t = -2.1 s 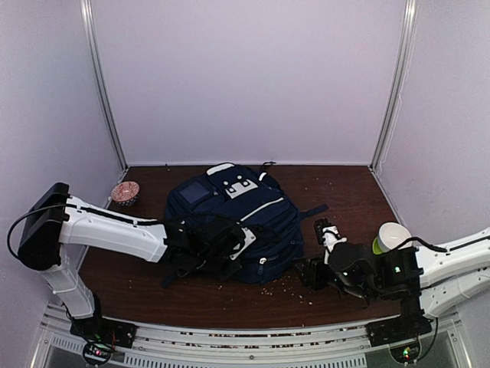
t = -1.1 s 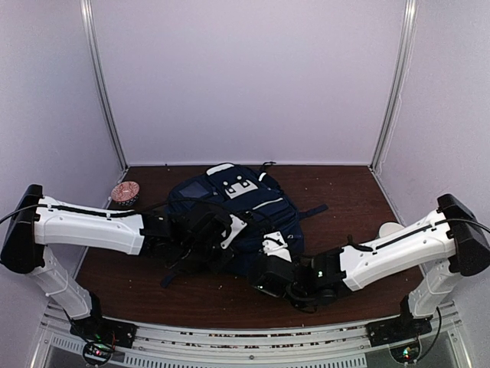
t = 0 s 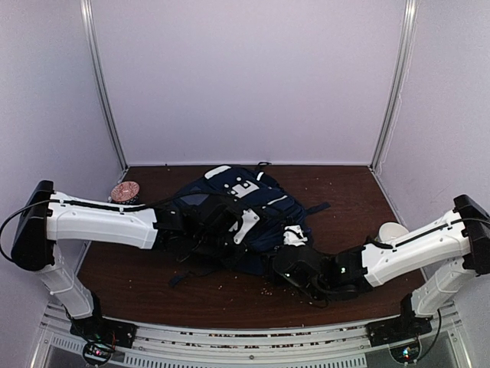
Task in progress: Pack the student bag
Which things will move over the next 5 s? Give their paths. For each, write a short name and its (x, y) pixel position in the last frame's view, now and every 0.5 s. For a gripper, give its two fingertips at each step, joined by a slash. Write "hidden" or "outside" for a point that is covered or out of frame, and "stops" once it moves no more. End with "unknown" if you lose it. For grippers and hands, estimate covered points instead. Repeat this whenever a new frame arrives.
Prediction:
robot's left gripper: (251, 251)/(251, 252) (252, 251)/(253, 252) (252, 251)/(253, 252) (252, 251)/(253, 252) (251, 252)/(252, 253) (251, 252)/(252, 253) (252, 252)/(252, 253) (251, 251)/(252, 252) (249, 256)/(249, 256) (245, 259)/(245, 260) (239, 263)/(240, 263)
robot's right gripper: (262, 258)/(283, 255) (286, 257)/(305, 256) (287, 254)/(304, 251) (280, 254)/(294, 244) (280, 257)/(292, 246) (282, 253)/(289, 247) (284, 251)/(285, 250) (288, 253)/(289, 252) (298, 256)/(298, 256) (297, 260)/(298, 260) (299, 260)/(300, 260)

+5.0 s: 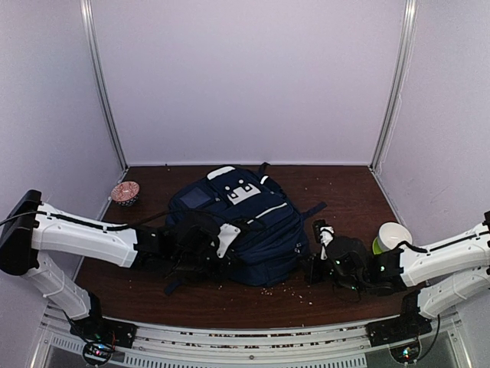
navy blue backpack: (237, 225) (236, 227) (235, 228) (233, 229) (233, 230) (233, 230) (246, 225) (259, 219) stops
robot's left gripper: (239, 263)/(240, 263) (233, 262)/(233, 263) (231, 263)/(232, 264) (220, 265)/(220, 266) (174, 249)/(198, 266) (167, 246)/(191, 245) (198, 237)/(214, 235) (204, 211)/(227, 209) (134, 194)/(161, 193) (106, 185)/(137, 184) (119, 193)/(149, 197)
robot's right gripper: (299, 260)/(300, 260) (302, 257)/(302, 257) (301, 258)/(302, 258) (300, 251)/(315, 249) (303, 218)/(320, 225) (288, 224)/(301, 233) (289, 228)/(294, 233) (300, 223)/(313, 231) (351, 199)/(373, 209) (386, 199)/(408, 215) (355, 191)/(387, 198)

